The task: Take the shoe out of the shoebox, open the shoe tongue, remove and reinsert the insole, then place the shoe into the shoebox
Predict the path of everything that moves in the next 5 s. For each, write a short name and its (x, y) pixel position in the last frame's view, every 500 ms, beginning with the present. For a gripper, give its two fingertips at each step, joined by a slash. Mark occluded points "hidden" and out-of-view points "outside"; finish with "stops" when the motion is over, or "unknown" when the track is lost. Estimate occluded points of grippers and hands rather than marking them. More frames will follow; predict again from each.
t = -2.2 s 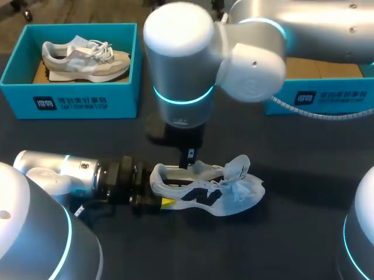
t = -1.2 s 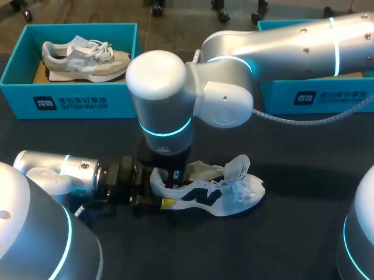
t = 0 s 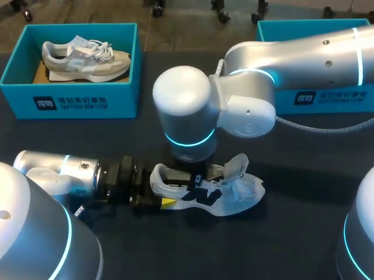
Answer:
robot's right gripper: (203, 182)/(203, 182) (206, 187)/(208, 182) (203, 193)/(207, 182) (202, 198)/(204, 191) (200, 196)/(200, 195) (202, 192)/(202, 192) (207, 186)/(207, 186) (210, 179)/(210, 179) (210, 179)/(210, 172) (205, 181)/(204, 173) (203, 179)/(203, 179)

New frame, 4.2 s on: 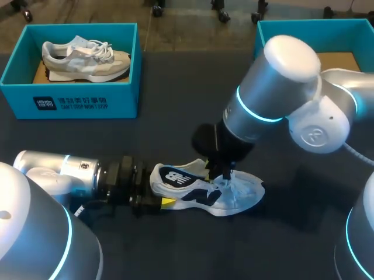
black insole: (208, 185) (208, 185) (208, 185) (208, 183) (208, 183) (207, 182) (205, 183) (200, 182) (194, 181) (191, 179) (190, 178)
robot's right gripper: (209, 180)/(208, 171) (203, 182)/(203, 176) (204, 177)/(204, 177) (207, 177)/(207, 177) (208, 179)/(207, 173) (197, 178)/(195, 172) (192, 179)/(192, 179) (183, 177)/(183, 176) (178, 177)/(177, 177) (175, 177)/(174, 175) (174, 182)/(168, 174)

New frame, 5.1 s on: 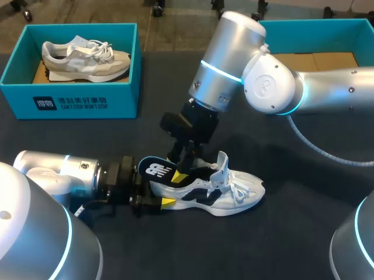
black insole: (190, 178) (190, 178) (190, 178) (186, 174) (175, 162) (165, 150) (162, 139) (169, 130) (179, 123) (191, 117) (205, 114)
robot's right gripper: (175, 183)/(169, 175) (177, 185)/(173, 179) (176, 181)/(172, 176) (170, 177)/(170, 177) (164, 169)/(163, 168) (150, 158)/(149, 157) (146, 137)/(146, 136) (151, 126)/(150, 125) (169, 121)/(169, 120) (182, 102)/(181, 102) (194, 99)/(194, 98)

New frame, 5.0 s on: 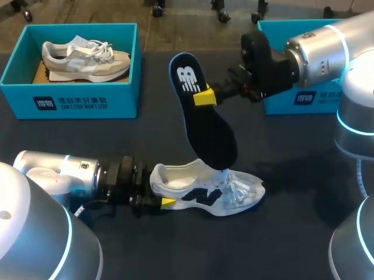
black insole: (205, 114) (228, 100) (236, 111) (243, 123) (247, 125) (250, 127) stops
robot's left gripper: (176, 178)/(175, 200) (176, 178)/(175, 200) (176, 178)/(175, 200) (176, 178)/(175, 200) (176, 178)/(175, 200) (174, 176)/(172, 201) (165, 176)/(161, 201) (160, 174)/(156, 200) (154, 165)/(150, 192) (153, 166)/(148, 193) (157, 162)/(154, 189)
robot's right gripper: (194, 99)/(194, 98) (220, 84)/(220, 84) (228, 87)/(228, 87) (234, 104)/(234, 104) (241, 108)/(241, 108) stops

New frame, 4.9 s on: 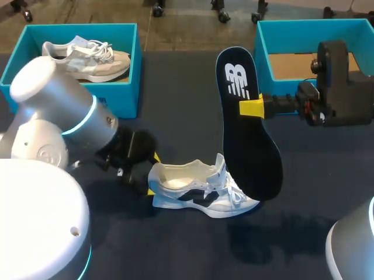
white sneaker with black logo: (205, 190) (205, 190) (205, 190) (205, 190) (205, 190) (205, 190) (204, 188) (203, 185) (192, 180) (193, 178) (184, 186)
robot's left gripper: (157, 165)/(153, 193) (160, 162)/(157, 189) (164, 159)/(161, 186) (171, 146)/(168, 174) (187, 145)/(186, 173) (195, 157)/(195, 175) (196, 169)/(195, 174) (194, 167)/(194, 169) (190, 159)/(189, 160) (188, 159)/(187, 160) (179, 166)/(178, 167)

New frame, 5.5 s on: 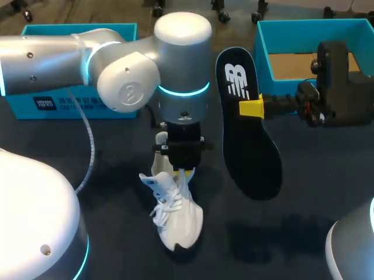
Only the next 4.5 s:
white sneaker with black logo: (175, 194) (183, 200) (187, 202) stops
black insole: (250, 127) (250, 127) (250, 127) (250, 127) (250, 127) (250, 127) (251, 123) (256, 112) (260, 102) (266, 94)
robot's left gripper: (184, 176)/(182, 176) (194, 185)/(192, 185) (199, 187)/(197, 186) (220, 172)/(196, 173) (219, 142)/(188, 154) (219, 118)/(193, 137) (208, 111)/(190, 132) (190, 97)/(187, 119) (183, 90)/(183, 113) (183, 89)/(183, 113)
robot's right gripper: (240, 109)/(240, 109) (240, 109)/(240, 109) (240, 109)/(240, 109) (240, 109)/(240, 109) (240, 109)/(240, 109) (240, 109)/(240, 109) (240, 109)/(240, 109) (259, 93)/(259, 93) (255, 78)/(255, 78) (261, 70)/(261, 70)

